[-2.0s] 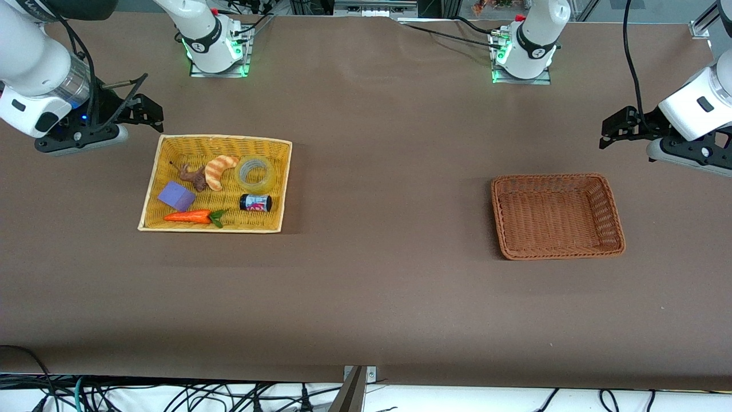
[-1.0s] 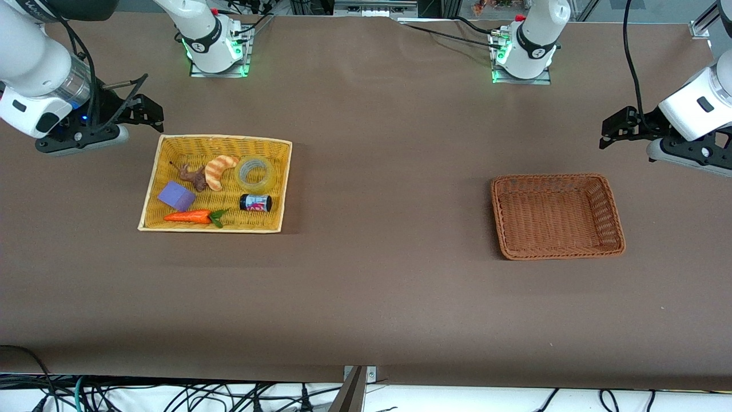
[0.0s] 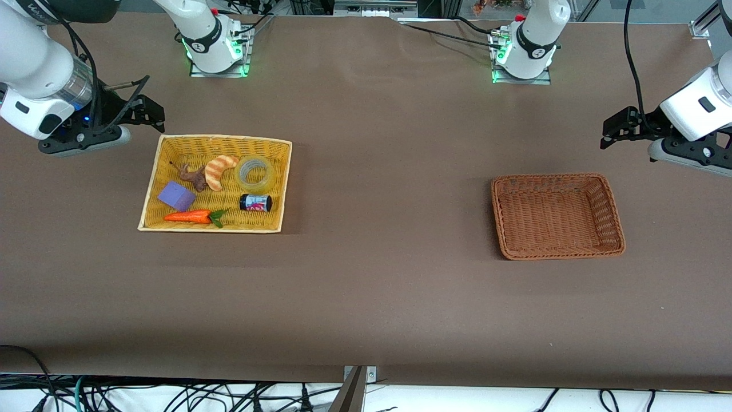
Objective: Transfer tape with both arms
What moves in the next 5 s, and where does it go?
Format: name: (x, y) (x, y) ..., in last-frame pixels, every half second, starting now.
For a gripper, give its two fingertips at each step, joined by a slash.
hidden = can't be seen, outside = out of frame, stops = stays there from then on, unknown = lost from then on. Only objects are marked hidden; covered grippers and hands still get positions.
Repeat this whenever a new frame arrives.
yellow tape roll: (255, 173) (255, 173) (255, 173) (255, 173) (255, 173) (255, 173) (255, 173) (269, 171) (308, 165) (347, 159) (383, 170)
robot's right gripper: (119, 138)/(161, 129) (119, 138)/(161, 129) (140, 148)/(180, 139) (189, 165)/(222, 159) (210, 173)/(240, 170) (222, 174)/(251, 171) (232, 176)/(250, 175) (237, 175)/(244, 175) (247, 167)/(254, 166) (318, 153)/(326, 153) (374, 168)/(381, 169)

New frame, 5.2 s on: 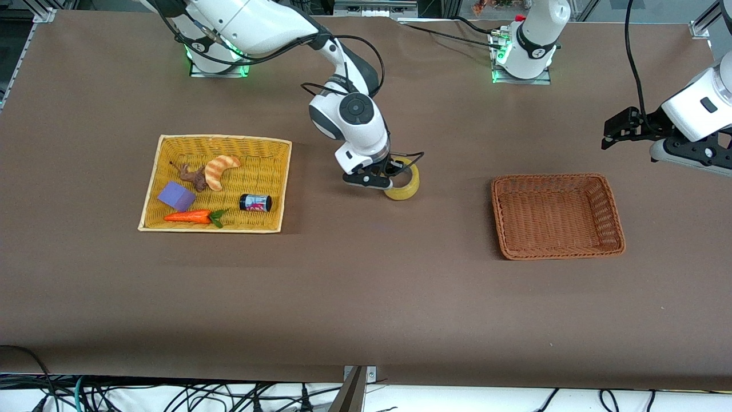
yellow tape roll: (400, 180) (399, 183) (399, 184) (399, 184) (399, 184) (399, 184) (399, 184) (428, 185) (464, 187) (497, 189) (513, 197)
robot's left gripper: (605, 145)/(650, 157) (605, 145)/(650, 157) (603, 142)/(647, 154) (559, 150)/(597, 164) (462, 177)/(496, 187) (403, 180)/(432, 189) (404, 181)/(432, 191) (407, 184)/(420, 190) (425, 184)/(432, 186) (520, 194)/(528, 197) (576, 206)/(584, 209)
robot's right gripper: (381, 175)/(387, 176) (378, 177)/(393, 179) (354, 179)/(385, 185) (258, 172)/(296, 172) (164, 159)/(205, 153) (126, 152)/(167, 142) (110, 149)/(151, 138) stops

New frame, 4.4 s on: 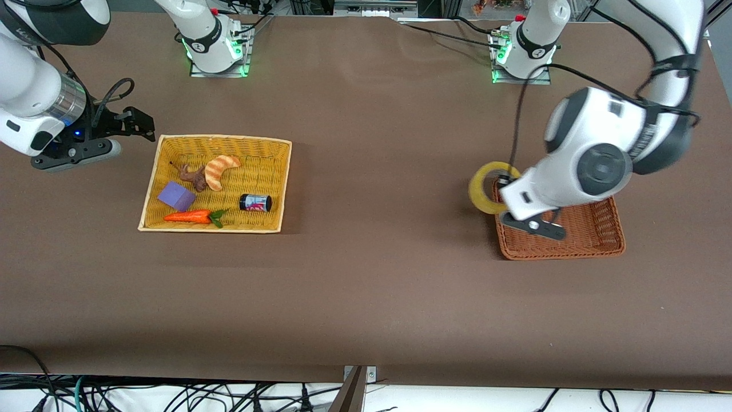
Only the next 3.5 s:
yellow tape roll: (495, 188) (511, 196) (527, 205) (542, 213) stops
robot's left gripper: (509, 191)/(517, 194) (574, 205)/(582, 208) (557, 217)/(564, 220) (551, 213)/(566, 219) (564, 195)/(600, 210) (613, 160)/(664, 171) (608, 161)/(656, 168) (607, 156)/(655, 162)

